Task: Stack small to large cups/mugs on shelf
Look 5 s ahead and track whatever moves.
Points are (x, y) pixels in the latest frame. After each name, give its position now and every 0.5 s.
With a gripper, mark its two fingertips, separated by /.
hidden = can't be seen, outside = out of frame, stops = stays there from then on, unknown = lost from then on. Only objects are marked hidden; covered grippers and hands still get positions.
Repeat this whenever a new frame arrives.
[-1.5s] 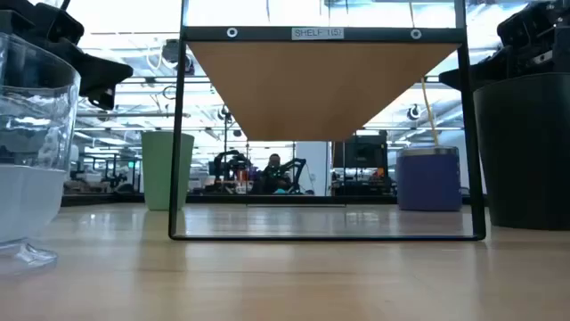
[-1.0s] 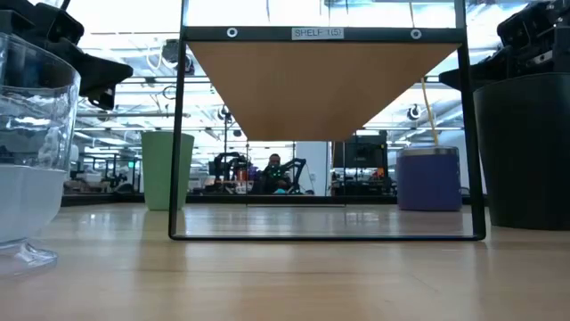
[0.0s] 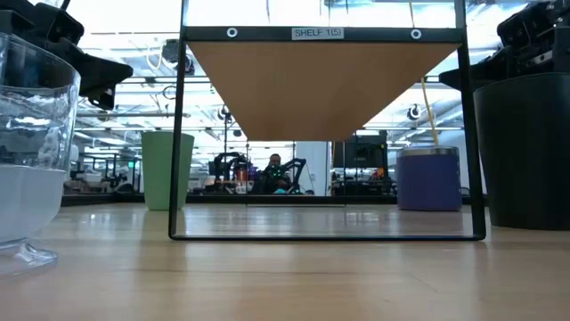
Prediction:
robot's left gripper: (131, 72)/(130, 71) (131, 72)/(130, 71) (131, 72)/(130, 71) (131, 72)/(130, 71) (131, 72)/(130, 71) (131, 72)/(130, 71) (131, 71)/(130, 71) (131, 71)/(130, 71) (131, 63)/(131, 62) outside outside

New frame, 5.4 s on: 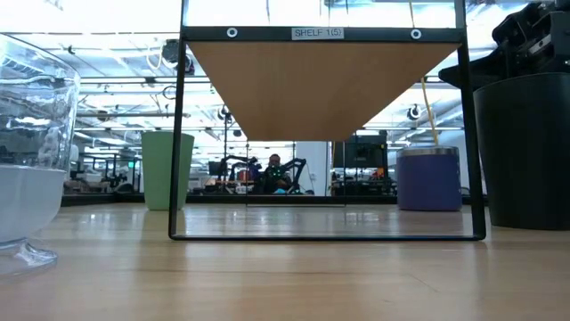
robot's left gripper: outside outside outside outside outside outside (162, 56)/(150, 51) (169, 96)/(156, 96) (166, 117)/(153, 119) (161, 127)/(152, 128) (160, 138)/(155, 139)
robot's right gripper: (431, 86)/(431, 86) (431, 40)/(431, 40) outside outside outside outside outside (356, 2)/(356, 2) (360, 13)/(360, 13) outside outside

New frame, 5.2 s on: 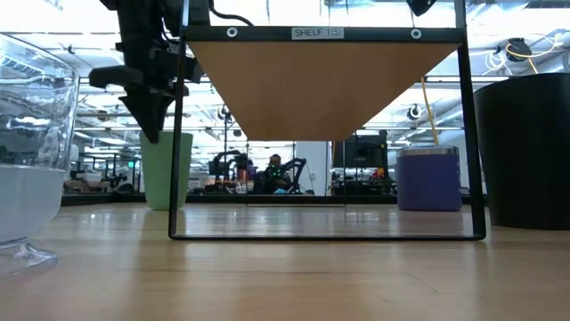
green cup: (167, 169) (181, 106) (213, 60) (257, 24) (278, 4) (263, 26) (265, 47) hidden hidden hidden hidden
robot's left gripper: (156, 139)/(155, 139) (162, 81)/(162, 81) (181, 1)/(180, 0) outside outside (239, 10)/(239, 10) (247, 45)/(247, 45) (251, 59)/(249, 59) (253, 60)/(249, 60) (257, 53)/(253, 52) (249, 12)/(245, 11)
robot's right gripper: outside (363, 27)/(363, 27) (350, 20)/(350, 20) (350, 25)/(350, 25) (361, 13)/(361, 13) (375, 11)/(375, 11) (377, 16)/(377, 16) stops

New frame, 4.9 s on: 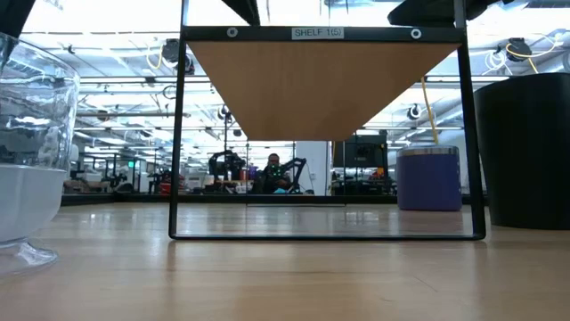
robot's left gripper: (252, 21)/(248, 21) outside outside outside outside (165, 27)/(161, 24) (168, 28)/(165, 25) (175, 24)/(172, 21) stops
robot's right gripper: (378, 18)/(378, 18) (382, 12)/(382, 12) outside outside outside/(397, 0) (381, 15)/(382, 21) (383, 32)/(384, 38) (390, 47)/(391, 54) (386, 57)/(395, 72) (395, 63)/(405, 80) (393, 39)/(400, 60)

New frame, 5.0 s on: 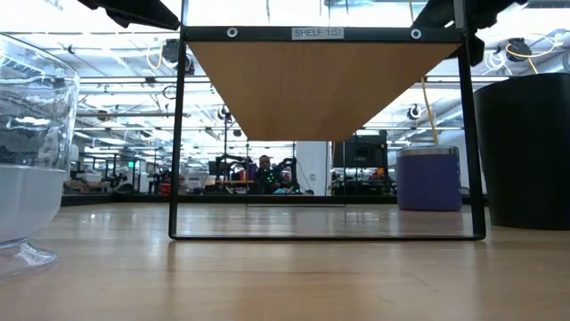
black cup: (531, 152) (531, 152) (531, 152) (531, 152) (531, 152) (531, 152) (526, 152) (521, 151) (504, 74) (454, 41) (401, 34)
robot's left gripper: (177, 27)/(175, 24) (174, 28)/(171, 24) (174, 37)/(171, 34) (175, 38)/(173, 35) (177, 35)/(174, 32) stops
robot's right gripper: (393, 39)/(400, 60) (398, 29)/(406, 49) (440, 42)/(444, 64) (482, 57)/(468, 75) (491, 86)/(475, 99) (481, 102)/(473, 109) (479, 113)/(476, 115) (476, 115)/(476, 115) (472, 55)/(472, 55) (440, 19)/(440, 19) (394, 15)/(394, 15)

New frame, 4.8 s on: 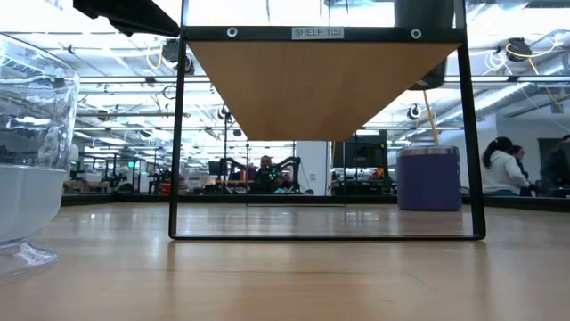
black cup: (423, 37) (369, 31) (346, 47) hidden hidden hidden hidden hidden hidden hidden hidden
robot's right gripper: (414, 16)/(414, 16) (366, 19)/(366, 19) (347, 37)/(347, 37) (343, 60)/(343, 60) (333, 64)/(334, 65) (329, 62)/(330, 62) (326, 60)/(326, 61) (320, 58)/(323, 60) (321, 64)/(323, 66) stops

